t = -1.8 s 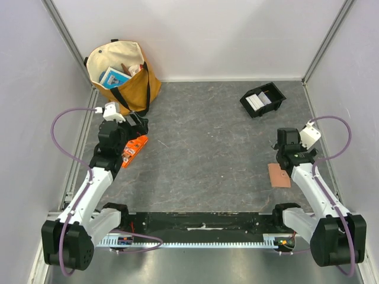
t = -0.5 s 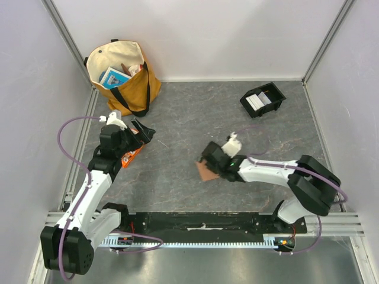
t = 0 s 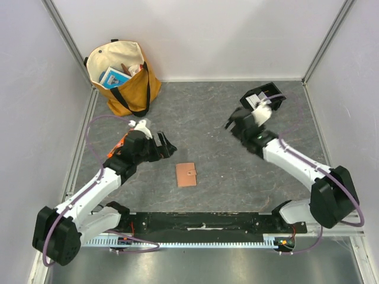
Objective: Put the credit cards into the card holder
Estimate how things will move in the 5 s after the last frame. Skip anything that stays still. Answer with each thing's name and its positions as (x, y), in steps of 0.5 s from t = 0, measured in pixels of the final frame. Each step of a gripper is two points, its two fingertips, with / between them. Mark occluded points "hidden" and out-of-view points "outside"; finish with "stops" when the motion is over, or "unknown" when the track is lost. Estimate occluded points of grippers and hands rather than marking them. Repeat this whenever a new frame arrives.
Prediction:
tan leather card holder: (186, 175) (186, 175) (186, 175) (186, 175) (186, 175) (189, 175) (192, 176) (197, 178) (195, 178) (196, 176) (198, 176)
black card tray: (263, 99) (263, 99) (264, 104) (253, 120) (244, 134) (242, 135) stops
grey credit card: (264, 98) (264, 98) (265, 102) hidden hidden hidden hidden (242, 136) stops
robot's left gripper: (159, 151)/(175, 148) (162, 159)/(178, 157) (161, 163)/(177, 161) (162, 165)/(178, 163) (163, 171)/(179, 170) (168, 175)/(182, 174) (183, 173)/(189, 174) (188, 169)/(198, 173) (184, 177)/(194, 179) (188, 175)/(193, 177) (188, 175)/(195, 177)
robot's right gripper: (228, 123)/(243, 133) (264, 106)/(277, 117) (269, 111)/(276, 117) (260, 133)/(266, 139) (236, 144)/(242, 148) (231, 141)/(245, 145) (210, 167)/(218, 166) (206, 187)/(213, 185) (196, 192)/(199, 191) (201, 178)/(206, 176) (205, 170)/(211, 168)

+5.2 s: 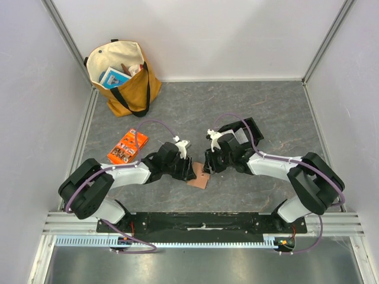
tan leather card holder: (198, 176) (199, 176) (202, 176) (206, 180) (209, 180) (211, 181) (212, 183) (210, 185) (207, 186) (204, 188) (202, 189)
robot's left gripper: (190, 175)/(195, 177) (190, 174)/(197, 176) (194, 173)/(197, 174) (194, 172)/(201, 174) (195, 176)/(204, 179) (205, 180)/(209, 182) (208, 181)/(208, 181) (206, 184)/(206, 184) (205, 184)/(205, 184) (201, 185)/(201, 185) (199, 185)/(199, 185)
robot's right gripper: (203, 171)/(208, 168) (207, 181)/(211, 180) (203, 169)/(207, 167) (206, 177)/(210, 175) (213, 175)/(218, 173) (217, 185)/(221, 184) (218, 185)/(222, 183) (212, 182)/(216, 180) (210, 187)/(213, 186) (206, 189)/(206, 189) (204, 190)/(204, 190)

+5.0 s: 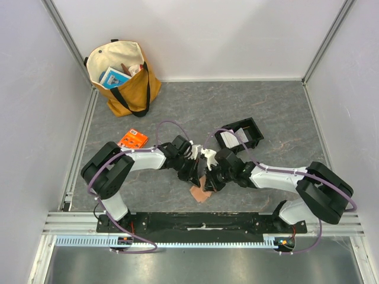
tan leather card holder: (203, 189) (200, 186) (197, 180) (194, 175) stops
robot's left gripper: (198, 185)/(198, 185) (195, 183)/(195, 183) (188, 174)/(189, 174) (173, 168)/(187, 166) (170, 159)/(186, 159) (170, 160)/(186, 161) (170, 162)/(186, 162) stops
robot's right gripper: (204, 191)/(204, 191) (205, 197)/(206, 196) (225, 195)/(229, 193) (226, 129)/(240, 130) (228, 130)/(242, 132) (225, 130)/(238, 132) (222, 134)/(234, 136) (225, 133)/(232, 134) (234, 132)/(234, 132) (234, 135)/(234, 135) (233, 139)/(233, 139)

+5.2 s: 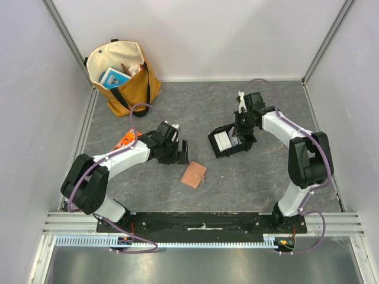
tan leather card holder: (194, 175) (194, 175) (194, 175) (194, 175) (194, 175) (194, 175) (195, 176) (194, 175) (190, 176) (181, 176) (178, 176)
grey credit card: (235, 134) (217, 138) (204, 168) (207, 175) (208, 176) (208, 177) (205, 175) (197, 171) (188, 173) (182, 179) (180, 180)
robot's left gripper: (171, 163)/(188, 163) (163, 160)/(180, 158) (155, 163)/(171, 160) (169, 166)/(169, 166) (179, 171)/(179, 171) (184, 175)/(184, 175) (185, 175)/(185, 175) (185, 174)/(185, 174) (180, 174)/(180, 174) (164, 165)/(175, 162) (164, 167)/(176, 164)
robot's right gripper: (234, 135)/(234, 135) (217, 137)/(217, 137) (199, 164)/(199, 164) (208, 171)/(208, 171) (211, 173)/(211, 173) (211, 173)/(211, 173) (207, 172)/(207, 172) (195, 168)/(195, 168) (185, 171)/(185, 171) (180, 176)/(180, 176) (180, 176)/(180, 176)

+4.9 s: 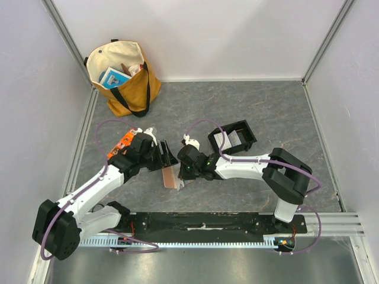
tan leather card holder: (178, 176) (177, 176) (178, 175) (181, 174) (183, 173) (184, 173) (185, 173) (186, 173) stops
grey credit card: (180, 180) (180, 180) (186, 170) (195, 164) (197, 164) (196, 162) (194, 161) (196, 161) (200, 161) (200, 165) (195, 168)
robot's left gripper: (165, 165)/(176, 162) (157, 172)/(170, 168) (165, 178)/(165, 178) (167, 176)/(167, 176) (168, 177)/(168, 177) (169, 178)/(169, 178) (172, 177)/(172, 177) stops
robot's right gripper: (180, 176)/(180, 176) (180, 176)/(180, 176) (182, 173)/(182, 173) (198, 161)/(198, 161) (198, 167)/(198, 167) (189, 169)/(189, 169) (191, 158)/(191, 158) (198, 161)/(198, 161) (201, 159)/(201, 159) (202, 165)/(202, 165) (194, 165)/(194, 165)

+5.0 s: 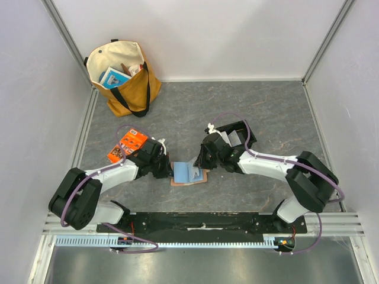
tan leather card holder: (189, 173) (190, 172) (190, 172) (192, 172) (196, 173) (200, 175) stops
grey credit card: (195, 168) (204, 165) (207, 166) (204, 168) (201, 169) (206, 174) (207, 175) (206, 174) (207, 175) stops
robot's left gripper: (174, 176)/(174, 176) (175, 175)/(175, 175) (175, 175)/(175, 175) (177, 175)/(177, 175) (185, 176)/(185, 176) (188, 177)/(188, 177) stops
robot's right gripper: (195, 164)/(195, 164) (207, 160)/(207, 160) (208, 163)/(208, 163) (204, 166)/(204, 166) (196, 165)/(196, 165) (206, 171)/(206, 171) (207, 172)/(207, 172) (206, 171)/(206, 171) (206, 171)/(206, 171) stops

